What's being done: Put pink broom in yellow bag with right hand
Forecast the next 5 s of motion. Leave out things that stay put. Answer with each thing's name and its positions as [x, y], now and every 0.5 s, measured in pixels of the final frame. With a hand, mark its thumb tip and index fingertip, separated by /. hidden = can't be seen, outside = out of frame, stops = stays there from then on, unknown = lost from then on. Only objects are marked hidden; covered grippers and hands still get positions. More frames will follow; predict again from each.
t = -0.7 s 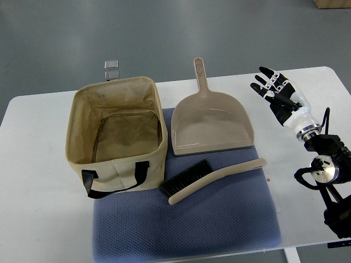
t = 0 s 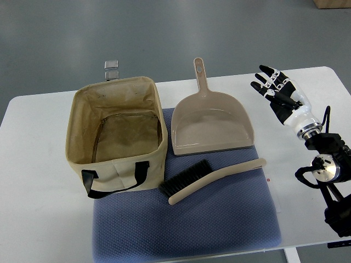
pink hand broom with black bristles: [207, 179] [207, 179] [207, 179] [207, 179] [207, 179] [207, 179] [216, 147] [226, 99] [211, 46] [134, 94] [125, 112]
white and black five-fingered robot hand: [267, 95]/[252, 83] [270, 92]/[254, 80] [259, 101]/[246, 84] [233, 136]/[224, 110] [233, 180]/[214, 164] [231, 176]/[217, 167] [241, 142]/[229, 135] [254, 92]/[243, 85] [242, 38]/[231, 30] [164, 76]/[151, 70] [188, 63]/[182, 42]

